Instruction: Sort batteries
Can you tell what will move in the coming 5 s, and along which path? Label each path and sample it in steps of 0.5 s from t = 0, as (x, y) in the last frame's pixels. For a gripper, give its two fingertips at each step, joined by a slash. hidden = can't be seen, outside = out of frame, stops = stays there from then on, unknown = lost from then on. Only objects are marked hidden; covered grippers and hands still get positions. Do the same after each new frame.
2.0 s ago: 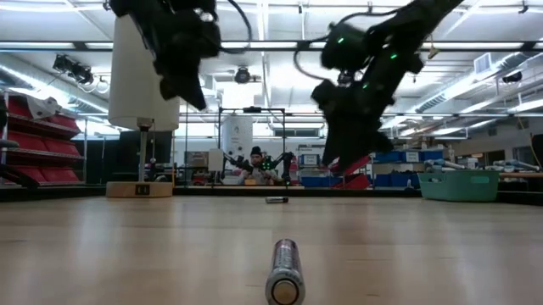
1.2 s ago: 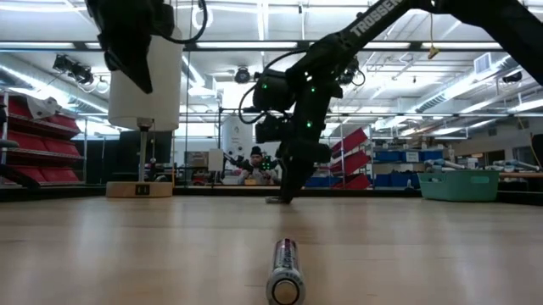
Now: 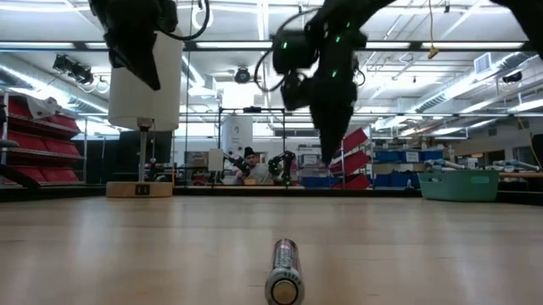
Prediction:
black and silver battery: (322, 165) (389, 131) hidden hidden hidden hidden hidden hidden hidden hidden hidden
robot's left gripper: (158, 90)/(159, 89) (193, 71)/(194, 70) (229, 69)/(229, 67) (253, 81)/(254, 79) (275, 55)/(276, 53) (274, 51)/(274, 49) (260, 62)/(261, 60) (67, 68)/(66, 66) outside outside outside
robot's right gripper: (326, 163)/(326, 163) (398, 130)/(397, 131) outside outside outside outside outside (337, 76)/(340, 85) (211, 47)/(221, 60) (194, 44)/(206, 59) (206, 49)/(219, 65)

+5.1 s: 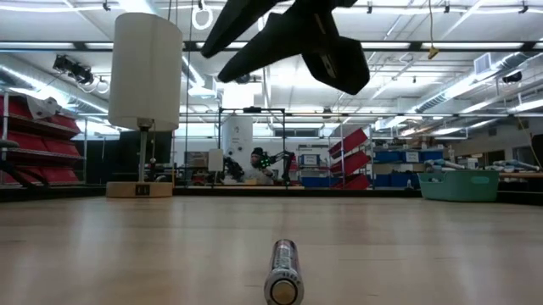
robot's left gripper: outside outside outside (93, 67)/(93, 61) outside (224, 1)/outside (225, 4)/outside (197, 15)/outside (162, 43)/(164, 25) (164, 51)/(166, 34) (155, 57)/(156, 39)
robot's right gripper: (209, 57)/(222, 72) (207, 60)/(220, 76) (213, 56)/(225, 72) (283, 127)/(299, 140) (201, 12)/(218, 35) (203, 0)/(214, 18) (207, 9)/(209, 12) (302, 46)/(304, 49) outside outside outside

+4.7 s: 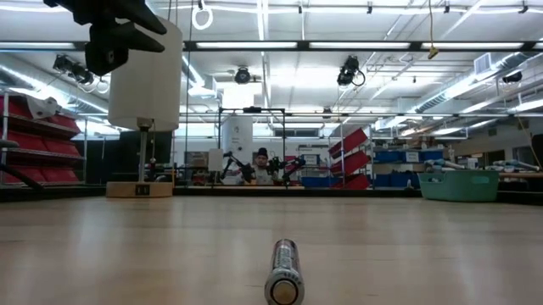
black and silver Energizer battery: (285, 272) (285, 272) (285, 272) (285, 272) (285, 272) (311, 264) (355, 251) (328, 241) (328, 239) (328, 246) (328, 246)
robot's left gripper: (163, 50)/(165, 33) (151, 53)/(149, 33) (138, 55)/(134, 32) (49, 90)/(39, 75) (13, 82)/outside (23, 83)/(8, 67) (19, 83)/(4, 67) (16, 91)/(1, 77) (12, 91)/outside (16, 91)/(2, 76) (18, 92)/(4, 77)
robot's right gripper: outside outside (387, 58)/(425, 106) (267, 104)/(341, 156) (229, 212)/(340, 247) (378, 285)/(416, 286) (424, 253)/(448, 255) (383, 225)/(386, 224) (334, 195)/(336, 190) (284, 182)/(290, 177) (350, 276)/(345, 258)

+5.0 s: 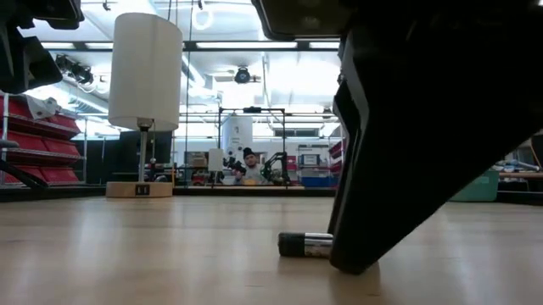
black and silver Energizer battery: (328, 246) (334, 208) hidden hidden hidden hidden hidden hidden hidden hidden hidden
robot's left gripper: (18, 92)/(4, 77) (18, 94)/(4, 80) (31, 94)/(19, 81) outside outside outside outside outside outside outside outside
robot's right gripper: (350, 276)/(345, 258) (344, 207)/(344, 207) outside outside outside (521, 96)/outside (400, 112)/(427, 126) (378, 99)/(401, 117) (372, 93)/(390, 111) (326, 46)/(348, 77) outside

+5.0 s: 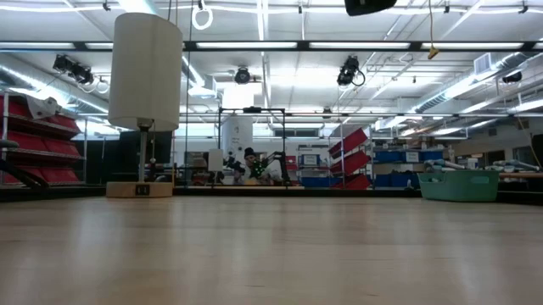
robot's left gripper: outside outside outside outside outside outside outside outside outside (144, 2)/outside (144, 2)/outside
robot's right gripper: outside outside outside outside outside outside outside outside outside outside (366, 156)/(372, 159)

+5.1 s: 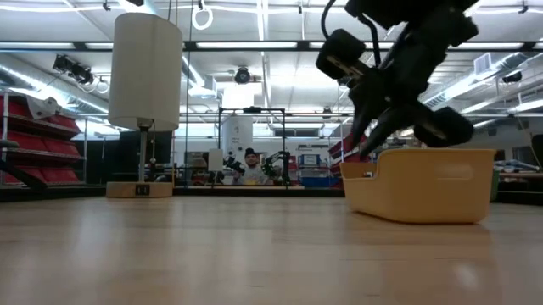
yellow plastic basket: (418, 186) (418, 186) (418, 186) (418, 186) (369, 185) (307, 183) (268, 184) (237, 182) (208, 181) (219, 182) (225, 183)
robot's left gripper: (144, 6)/outside (168, 76)/(172, 60) (301, 110)/(310, 98) (364, 153)/(375, 146) (341, 181)/(346, 180) (299, 185)/(299, 185) (264, 170)/(264, 170) (229, 180)/(229, 180) (206, 172)/(207, 172) (221, 170)/(224, 170) (225, 166)/(229, 164)
robot's right gripper: (351, 151)/(358, 156) (306, 95)/(312, 101) (390, 69)/(393, 72) (424, 71)/(425, 73) (459, 100)/(461, 102) (442, 104)/(444, 105) (433, 113)/(434, 113) (433, 112)/(434, 113) (424, 123)/(425, 123) (441, 161)/(448, 158) (448, 167)/(454, 165)

